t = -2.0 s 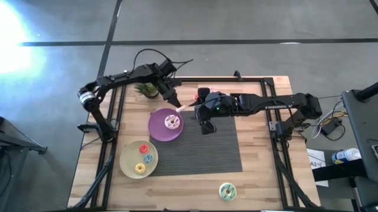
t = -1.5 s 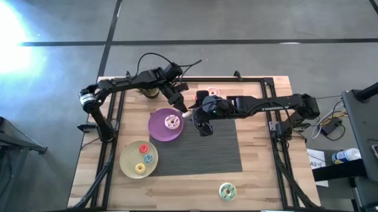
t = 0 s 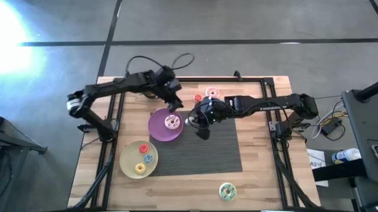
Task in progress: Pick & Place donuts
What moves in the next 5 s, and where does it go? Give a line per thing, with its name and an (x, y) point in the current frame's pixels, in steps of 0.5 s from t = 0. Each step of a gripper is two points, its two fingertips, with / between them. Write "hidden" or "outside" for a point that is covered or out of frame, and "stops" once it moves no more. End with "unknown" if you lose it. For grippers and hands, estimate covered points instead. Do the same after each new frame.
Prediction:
small white donut: (190, 121) (172, 133) (150, 141) (146, 139) (146, 137) (146, 136) (146, 136) (146, 136) (140, 142) (135, 149) (135, 151)
robot's left gripper: (181, 101)/(182, 105) (159, 98)/(161, 102) (144, 103)/(146, 107) (141, 127)/(141, 130) (142, 134)/(143, 137) (144, 133)/(145, 135) (146, 135)/(146, 138) (146, 136)/(146, 136) (139, 141)/(139, 141) (131, 152)/(131, 152) (135, 152)/(135, 152)
robot's right gripper: (193, 121)/(193, 121) (175, 134)/(175, 134) (151, 141)/(151, 141) (149, 139)/(149, 139) (149, 136)/(149, 136) (149, 138)/(149, 138) (148, 138)/(148, 137) (148, 138)/(149, 137) (150, 134)/(154, 129) (157, 128)/(161, 123) (159, 128)/(161, 122)

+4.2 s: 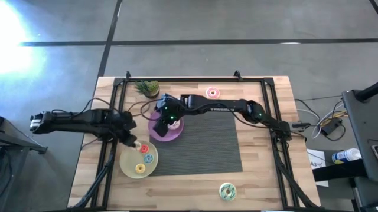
robot's left gripper: (135, 146)/(135, 146) (132, 152)/(132, 152) (136, 151)/(136, 151) (135, 148)/(138, 149) (135, 144)/(138, 146) (146, 130)/(149, 132) (148, 127)/(151, 129) (153, 126)/(156, 128) (173, 109)/(175, 110) (188, 95)/(191, 97) (194, 94)/(197, 96)
robot's right gripper: (154, 129)/(157, 124) (158, 128)/(161, 123) (160, 128)/(163, 122) (162, 129)/(164, 123) (167, 125)/(169, 118) (190, 100)/(194, 95) (198, 96)/(201, 92) (198, 96)/(202, 92) (212, 98)/(216, 95) (219, 107)/(224, 104) (219, 108)/(224, 105)

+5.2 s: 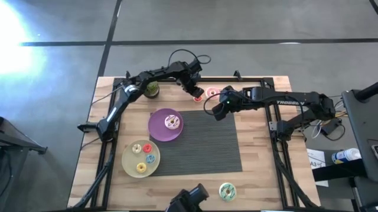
small red donut: (198, 98) (196, 99) (190, 102) (171, 120) (136, 150) (134, 154) (132, 157) stops
robot's left gripper: (193, 94)/(196, 96) (194, 96)/(196, 97) (191, 97)/(191, 97) (176, 113)/(176, 113) (139, 143)/(139, 143) (128, 156)/(128, 156) (131, 157)/(131, 157) (129, 156)/(131, 160) (132, 153)/(133, 158) (135, 152)/(136, 156) (135, 154)/(135, 159)
robot's right gripper: (219, 107)/(224, 104) (219, 107)/(224, 104) (219, 107)/(224, 104) (216, 105)/(220, 102) (211, 105)/(215, 102) (206, 111)/(211, 109) (203, 113)/(208, 111) (203, 113)/(208, 111) (220, 149)/(223, 145) (233, 191)/(234, 185) (228, 193)/(230, 183)

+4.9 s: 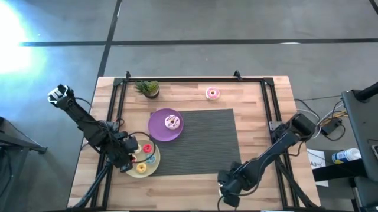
large mint green donut: (227, 191) hidden (206, 171) (176, 129) (166, 126) (165, 121) (163, 120) (162, 119) (161, 120) stops
robot's left gripper: (135, 154)/(135, 159) (135, 154)/(135, 159) (133, 154)/(135, 158) (139, 139)/(142, 142) (156, 118)/(159, 119) (160, 115)/(163, 116) (161, 118)/(164, 119) (160, 117)/(160, 117) (156, 120)/(157, 120) (157, 119)/(160, 120) (150, 113)/(154, 115)
robot's right gripper: (228, 193)/(230, 184) (230, 193)/(231, 184) (209, 169)/(209, 169) (177, 128)/(177, 128) (169, 125)/(169, 125) (167, 119)/(167, 118) (166, 118)/(166, 117) (166, 119)/(167, 118) (169, 119)/(174, 111) (189, 115)/(194, 107) (209, 102)/(215, 96)

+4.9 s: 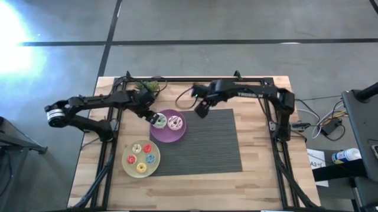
large pink donut: hidden (213, 94) (212, 94) (206, 97) (192, 109) (168, 130) (166, 133) stops
robot's left gripper: (150, 115)/(153, 117) (155, 107)/(158, 108) (155, 106)/(158, 107) (155, 106)/(158, 107) (150, 108)/(153, 109) (145, 112)/(148, 113) (135, 112)/(138, 114) (132, 113)/(135, 114) (129, 115)/(132, 116) (145, 117)/(146, 119) (136, 120)/(136, 123)
robot's right gripper: (203, 106)/(209, 100) (209, 100)/(214, 94) (208, 99)/(212, 94) (210, 101)/(212, 99) (196, 115)/(196, 115) (165, 135)/(165, 135) (166, 136)/(167, 136) (166, 140)/(168, 133) (167, 137)/(170, 128) (184, 133)/(187, 125) (214, 123)/(220, 116)

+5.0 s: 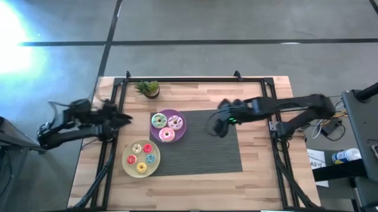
robot's left gripper: (136, 120)/(136, 123) (138, 119)/(137, 123) (148, 125)/(148, 128) (150, 120)/(149, 122) (149, 119)/(148, 124) (150, 122)/(149, 128) stops
robot's right gripper: (214, 123)/(220, 116) (217, 112)/(223, 107) (222, 121)/(228, 118) (224, 123)/(230, 118) (224, 123)/(230, 118) (224, 123)/(229, 118) (224, 123)/(229, 118) (224, 123)/(230, 118) (226, 125)/(230, 118) (237, 123)/(238, 115) (241, 128)/(240, 118)

